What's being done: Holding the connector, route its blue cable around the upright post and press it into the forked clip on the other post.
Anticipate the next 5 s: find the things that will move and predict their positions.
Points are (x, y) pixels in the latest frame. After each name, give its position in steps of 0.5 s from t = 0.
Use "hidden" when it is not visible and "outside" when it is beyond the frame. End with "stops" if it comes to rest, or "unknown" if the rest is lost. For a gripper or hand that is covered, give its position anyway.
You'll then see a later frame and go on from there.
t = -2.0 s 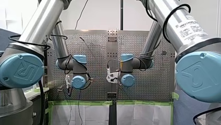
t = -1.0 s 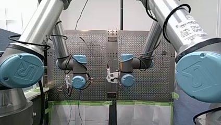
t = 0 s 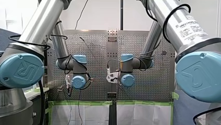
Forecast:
blue cable with connector: (80, 98) (80, 98) (80, 98) (79, 99) (80, 99) (81, 95) (80, 89) (79, 83) (77, 77) (76, 74) (76, 71)
robot's left gripper: (87, 76) (87, 76) (87, 76) (87, 76) (88, 75) (88, 70) (87, 61) (84, 54) (80, 47) (77, 39) (74, 32)
robot's right gripper: (119, 74) (118, 73) (118, 74) (113, 85) (114, 90) (113, 80) (113, 68) (113, 53) (111, 36) (109, 31) (108, 30)

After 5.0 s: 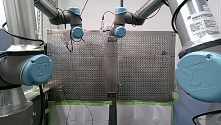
blue cable with connector: (76, 71) (75, 71) (74, 71) (72, 73) (74, 72) (74, 70) (74, 72) (74, 73) (75, 74) (75, 75) (76, 76)
robot's left gripper: (74, 32) (73, 33) (70, 36) (68, 39) (72, 33) (72, 29) (72, 33) (73, 37) (73, 43) stops
robot's right gripper: (108, 30) (106, 30) (106, 27) (105, 31) (106, 36) (107, 38) (107, 38) (107, 40) (107, 45) (107, 48) (107, 51)

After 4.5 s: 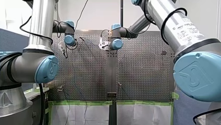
blue cable with connector: (75, 75) (76, 76) (76, 77) (77, 78) (80, 77) (83, 77) (84, 76) (86, 76) (88, 74) (89, 73) (89, 72)
robot's left gripper: (73, 44) (73, 44) (74, 48) stops
robot's right gripper: (107, 48) (107, 51) (108, 53) (113, 59) (121, 64) (130, 68) (134, 80) (137, 94) (139, 102) (138, 107) (137, 107)

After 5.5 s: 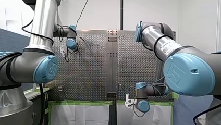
robot's left gripper: (75, 49) (75, 49) (76, 49) (69, 47) (68, 42) (66, 29) (70, 25) (75, 31) (74, 34) stops
robot's right gripper: (136, 102) (137, 94) (137, 85) (137, 84) stops

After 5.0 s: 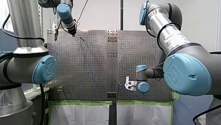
robot's left gripper: (73, 33) (74, 32) (77, 32) (82, 31) (88, 36) (90, 36) (88, 41) (83, 40) (83, 41) (84, 40) (86, 39)

